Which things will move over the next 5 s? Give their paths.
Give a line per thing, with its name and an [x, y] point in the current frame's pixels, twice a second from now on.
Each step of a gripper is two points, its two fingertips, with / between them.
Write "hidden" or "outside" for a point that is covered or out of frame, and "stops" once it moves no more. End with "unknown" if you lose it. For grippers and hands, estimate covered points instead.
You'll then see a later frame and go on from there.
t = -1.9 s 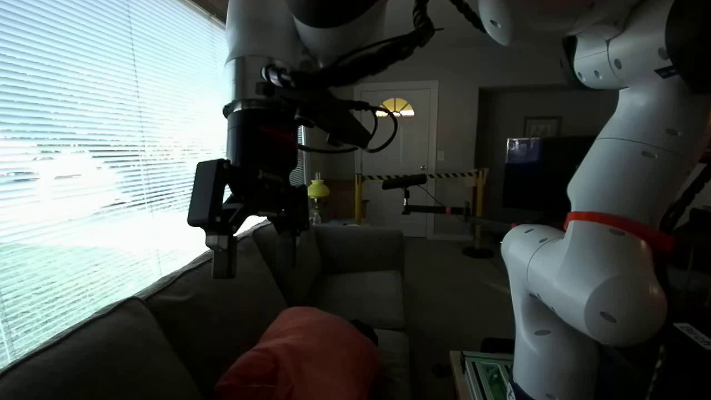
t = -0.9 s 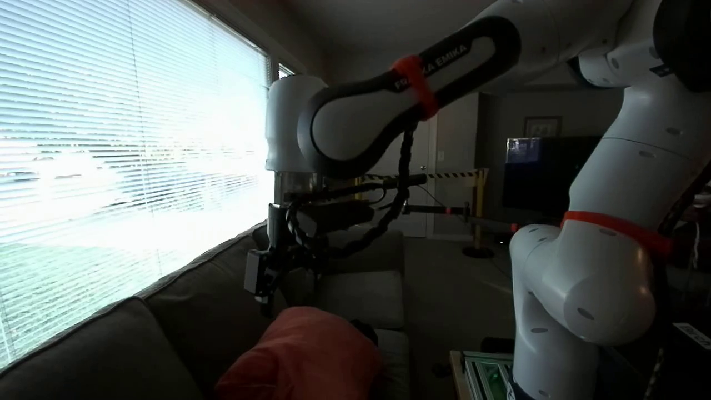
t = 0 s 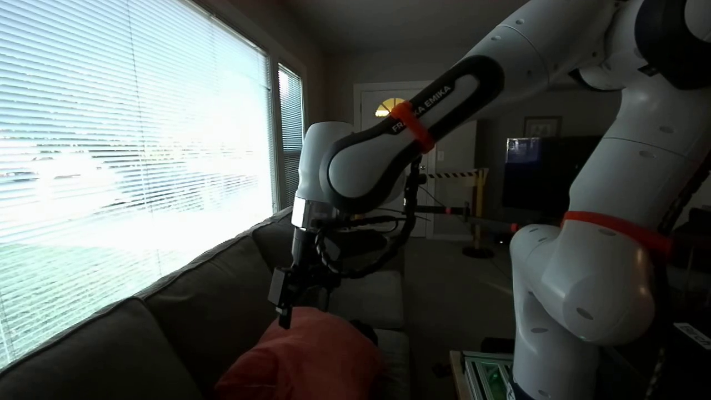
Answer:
red pillow: [304, 364] [304, 364] [304, 364] [304, 364] [304, 364] [304, 365] [304, 365] [304, 366] [302, 366] [300, 367] [282, 387]
gripper: [321, 310]/[287, 326] [329, 313]/[299, 332] [328, 337]/[304, 357] [331, 332]/[312, 354] [338, 325]/[321, 347] [340, 330]/[324, 353] [329, 338]/[313, 362] [337, 354]/[326, 371] [323, 366]/[321, 368] [302, 372]/[301, 373] [274, 394]/[272, 395]

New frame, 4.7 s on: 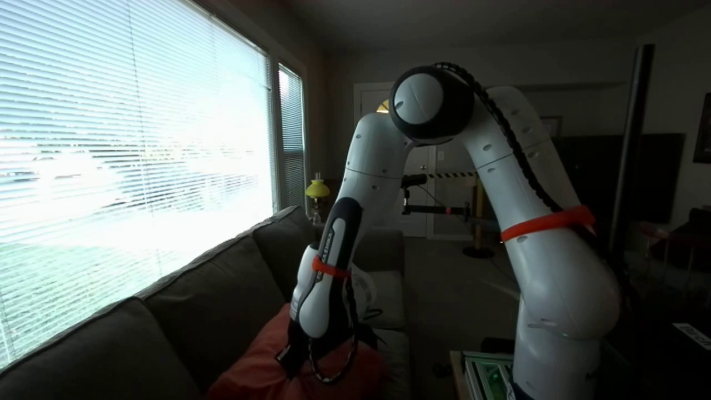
red pillow: [299, 368] [285, 388] [294, 393] [301, 397] [304, 397] stops
gripper: [293, 376]/[291, 377] outside outside outside outside outside outside outside outside outside outside

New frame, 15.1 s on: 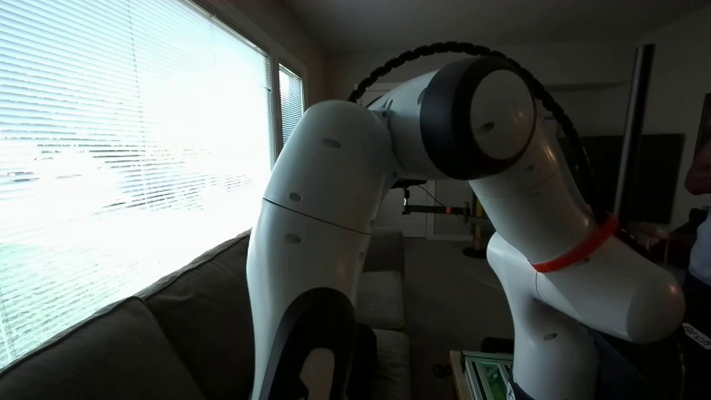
red pillow: hidden [314, 397] [314, 397] [311, 397] [305, 396] [300, 395] [296, 394] [307, 395] [315, 396] stops
gripper: outside outside outside outside outside outside outside [94, 369]/[90, 370] [111, 376]/[91, 383] outside outside

